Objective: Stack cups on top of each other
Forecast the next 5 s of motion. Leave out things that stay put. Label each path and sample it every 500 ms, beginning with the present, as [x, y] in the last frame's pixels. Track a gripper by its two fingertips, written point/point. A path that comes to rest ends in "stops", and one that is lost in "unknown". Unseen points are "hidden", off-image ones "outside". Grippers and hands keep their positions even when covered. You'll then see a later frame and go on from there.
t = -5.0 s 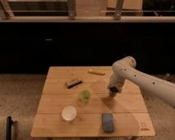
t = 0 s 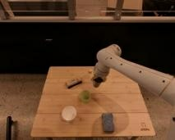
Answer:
robot's right gripper: [97, 81]/[95, 81] [95, 80]/[94, 80] [94, 79]/[93, 79] [94, 78]/[92, 78] [92, 77]/[91, 77] [90, 76]/[89, 77] [87, 77]/[86, 77] [85, 75]/[84, 75] [83, 74]/[82, 74] [84, 77]/[83, 77] [84, 82]/[82, 82]

